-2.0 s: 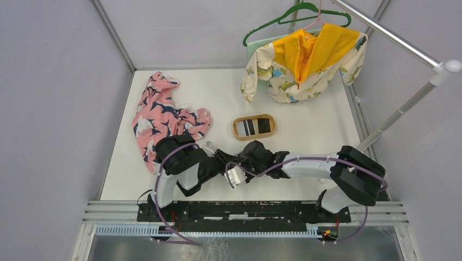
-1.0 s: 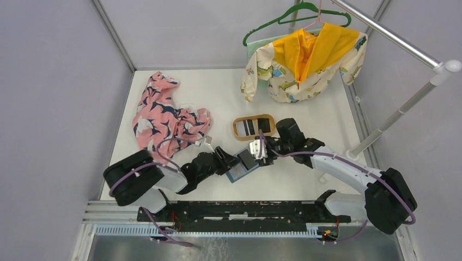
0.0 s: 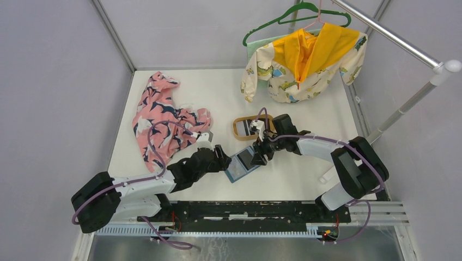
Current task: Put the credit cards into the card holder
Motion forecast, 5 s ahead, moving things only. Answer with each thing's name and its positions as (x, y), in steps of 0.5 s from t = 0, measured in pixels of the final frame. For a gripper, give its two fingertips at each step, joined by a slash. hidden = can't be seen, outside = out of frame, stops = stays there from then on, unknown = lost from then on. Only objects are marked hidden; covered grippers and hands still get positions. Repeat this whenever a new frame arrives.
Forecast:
blue card holder: (244, 164) (245, 163) (248, 161) (251, 160) (251, 159) (252, 159) stops
dark credit card: (248, 159) (249, 158) (253, 156) (255, 154) (256, 154) (256, 154) stops
robot's left gripper: (221, 159)/(230, 158) (222, 165)/(230, 165) (227, 163)/(233, 163) (228, 160)/(234, 159) (230, 156)/(238, 156) (235, 163)/(243, 163) (233, 163)/(242, 162) (237, 162)/(245, 161) (240, 159)/(247, 158) (240, 156)/(247, 155) (238, 156)/(243, 155)
robot's right gripper: (250, 163)/(253, 155) (250, 162)/(254, 156) (252, 156)/(257, 152) (254, 154)/(259, 149) (254, 155)/(260, 150) (254, 155)/(260, 149) (254, 155)/(260, 149) (254, 155)/(259, 150) (254, 155)/(259, 150) (258, 151)/(263, 146) (259, 153)/(265, 148)

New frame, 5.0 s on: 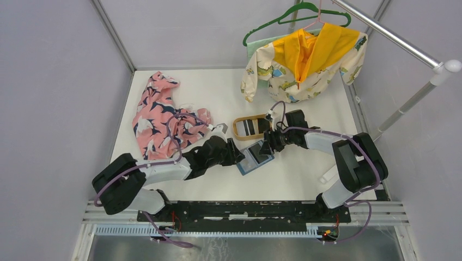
dark credit card: (259, 152) (257, 153) (253, 156) (249, 157) (249, 156) (254, 155) (254, 155) (254, 154) (254, 153) (252, 153) (245, 155)
robot's left gripper: (239, 157)/(244, 156) (245, 159)/(248, 158) stops
robot's right gripper: (259, 153)/(265, 149) (257, 153)/(261, 149) (254, 153)/(257, 151) (253, 153)/(256, 152) (257, 153)/(261, 151) (260, 148)/(263, 144) (260, 155)/(263, 152) (259, 154)/(263, 151) (256, 153)/(258, 150) (254, 154)/(257, 152) (251, 162)/(252, 159)

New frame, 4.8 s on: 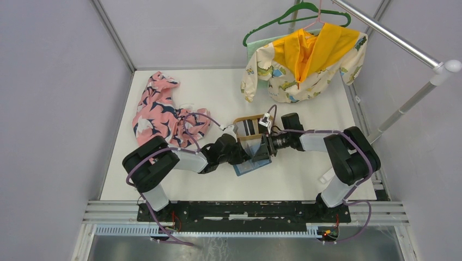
dark credit card: (246, 154) (242, 158) (238, 161) stops
robot's left gripper: (249, 157)/(249, 157) (247, 159)/(247, 159) (244, 161)/(244, 161) (241, 161)/(242, 160) (236, 160)/(238, 160) (228, 163)/(230, 162) (224, 158)/(226, 158) (219, 141)/(234, 141) (215, 148)/(229, 148) stops
robot's right gripper: (252, 160)/(254, 157) (249, 165)/(250, 160) (247, 167)/(248, 161) (245, 165)/(246, 160) (243, 165)/(243, 159) (244, 165)/(245, 159) (248, 158)/(248, 149) (247, 126)/(253, 108) (243, 128)/(251, 123) (243, 127)/(250, 123) (246, 124)/(255, 120)

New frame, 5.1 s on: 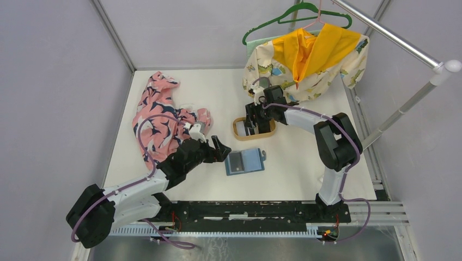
robot's right gripper: (246, 125)/(254, 121) (244, 127)/(254, 123) (239, 130)/(247, 128) (237, 130)/(243, 128) (236, 132)/(241, 131) (231, 133)/(237, 133) (235, 131)/(240, 131) (240, 130)/(244, 131) (243, 130)/(245, 130) stops

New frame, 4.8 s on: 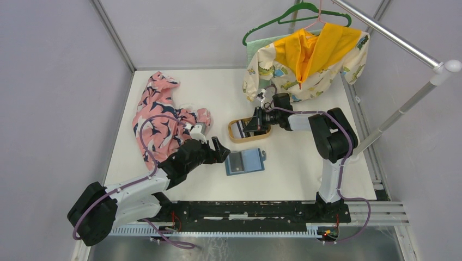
black credit card: (246, 129) (246, 129) (246, 129) (246, 129) (247, 128) (247, 128) (249, 124) (250, 120) (245, 124) (240, 128) (239, 129)
robot's right gripper: (245, 130)/(245, 130) (245, 130)/(246, 130) (246, 130)/(247, 130) (246, 130)/(247, 130) (247, 130)/(248, 130) (250, 129)/(250, 129) (254, 124)/(254, 124) (257, 121)/(257, 121) (251, 125)/(251, 125) (245, 129)/(245, 129) (238, 131)/(240, 131)

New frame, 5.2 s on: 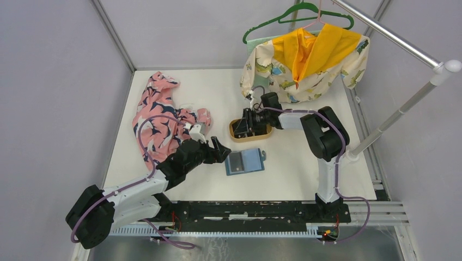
black credit card: hidden hidden (245, 129) (246, 128) (247, 126) (250, 125) (257, 130) (252, 135) (249, 141) (247, 144) (245, 155)
robot's left gripper: (216, 149)/(229, 150) (215, 149)/(229, 149) (215, 149)/(228, 150) (215, 149)/(228, 150) (215, 149)/(228, 150) (215, 149)/(228, 150) (222, 146)/(234, 148) (230, 145)/(239, 148) (241, 138)/(245, 140) (245, 144)/(245, 144) (244, 158)/(244, 158)
robot's right gripper: (236, 132)/(238, 132) (238, 129)/(241, 130) (244, 127)/(245, 128) (246, 128)/(246, 128) (248, 127)/(248, 127) (256, 122)/(256, 122) (262, 128)/(262, 128) (256, 132)/(256, 132) (251, 137)/(251, 137) (251, 143)/(251, 136) (252, 153)/(250, 144)

